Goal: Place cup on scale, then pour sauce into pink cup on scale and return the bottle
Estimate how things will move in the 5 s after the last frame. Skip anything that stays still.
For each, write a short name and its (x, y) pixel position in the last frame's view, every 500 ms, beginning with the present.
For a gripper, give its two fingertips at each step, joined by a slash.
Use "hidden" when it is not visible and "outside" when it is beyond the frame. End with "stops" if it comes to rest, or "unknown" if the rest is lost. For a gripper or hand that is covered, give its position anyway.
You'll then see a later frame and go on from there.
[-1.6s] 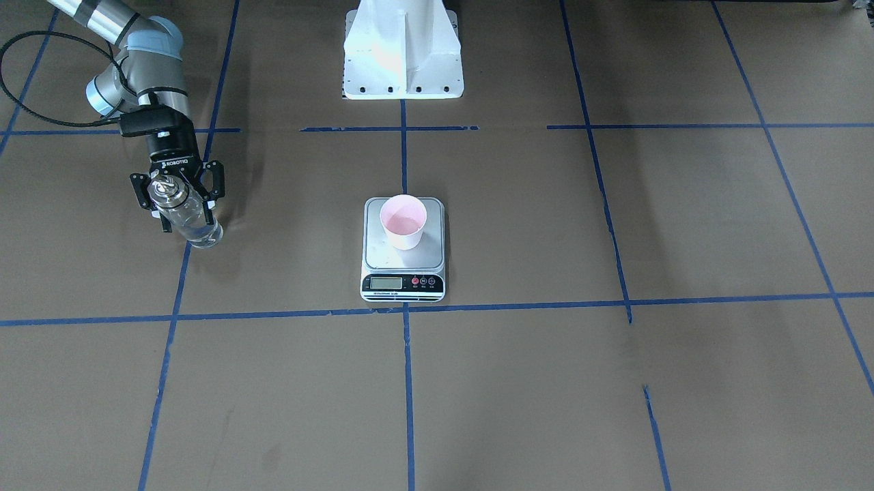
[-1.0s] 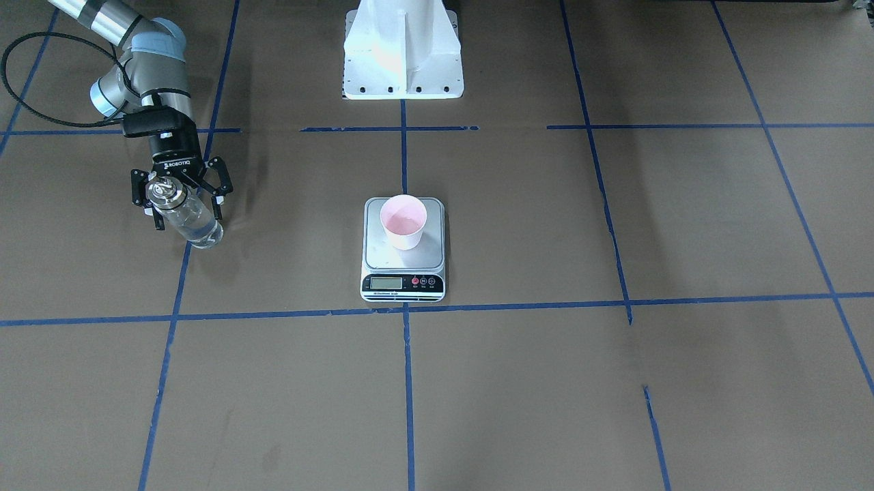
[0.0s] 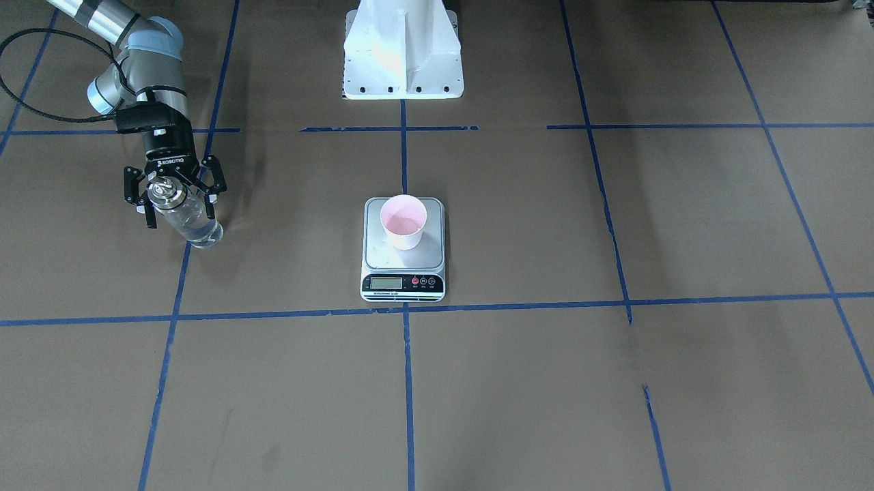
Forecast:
black two-finger gripper: (152, 226)/(212, 218) (152, 223)/(212, 215) (153, 219)/(213, 210) (156, 212)/(216, 204) (153, 204)/(212, 195) (143, 191)/(200, 180) (133, 177)/(188, 164) (98, 194)/(144, 181) (50, 223)/(86, 212) (3, 253)/(27, 243) outside

